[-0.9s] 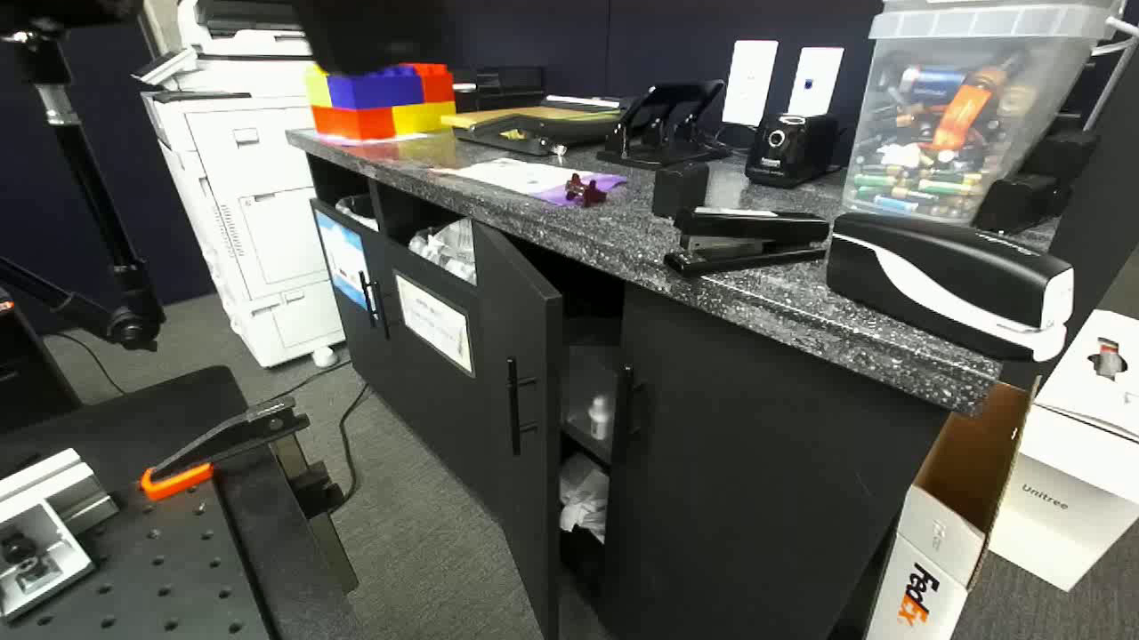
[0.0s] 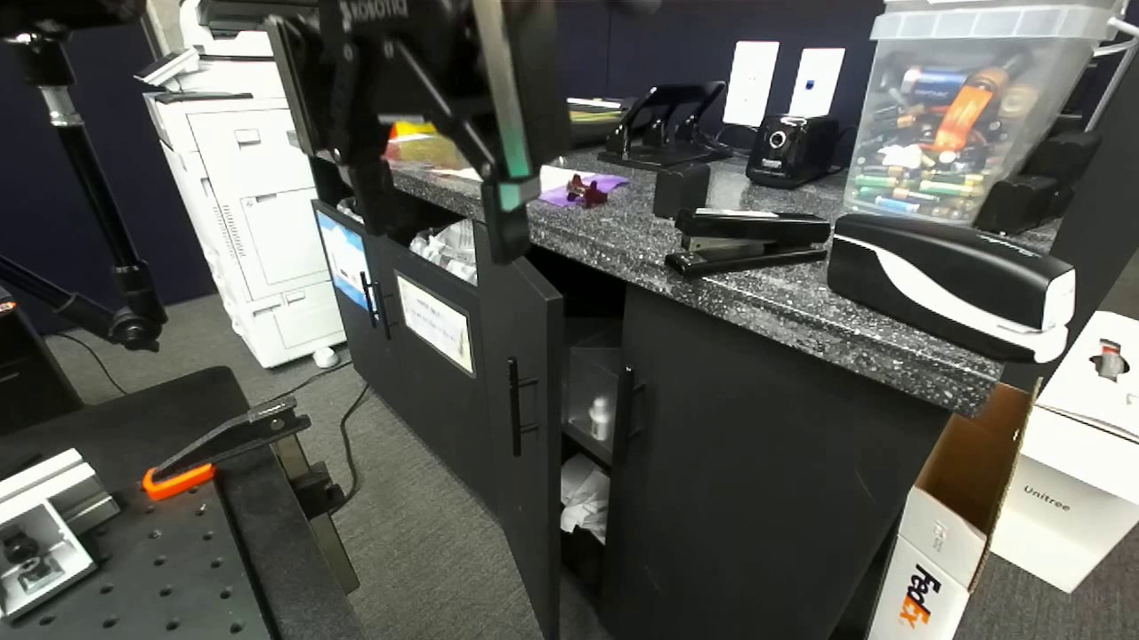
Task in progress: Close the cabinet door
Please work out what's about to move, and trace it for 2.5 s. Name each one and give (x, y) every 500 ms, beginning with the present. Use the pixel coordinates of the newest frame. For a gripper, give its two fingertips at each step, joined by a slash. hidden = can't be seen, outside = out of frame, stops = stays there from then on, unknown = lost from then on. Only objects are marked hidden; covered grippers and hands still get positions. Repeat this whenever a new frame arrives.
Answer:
black cabinet door: (521, 418) (523, 418) (525, 419) (528, 419) (539, 414) (551, 409)
black robot gripper: (379, 229)/(509, 256) (427, 247)/(529, 275) (475, 264)/(549, 295) (519, 281)/(567, 313) (503, 276)/(549, 310) (487, 271)/(532, 308)

